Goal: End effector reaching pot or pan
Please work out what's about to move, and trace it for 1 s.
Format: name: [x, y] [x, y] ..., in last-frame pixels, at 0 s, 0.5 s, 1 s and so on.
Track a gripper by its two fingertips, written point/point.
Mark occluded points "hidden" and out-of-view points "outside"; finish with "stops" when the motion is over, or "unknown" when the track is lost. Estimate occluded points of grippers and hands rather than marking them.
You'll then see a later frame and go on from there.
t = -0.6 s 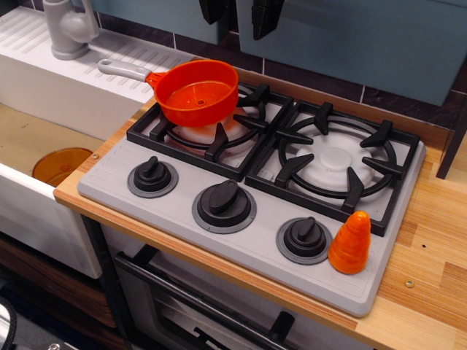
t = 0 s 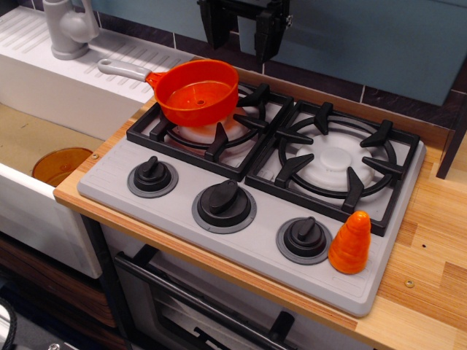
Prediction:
black robot gripper: [216, 48]/[263, 63] [221, 77]/[267, 94] [223, 107]/[269, 127]

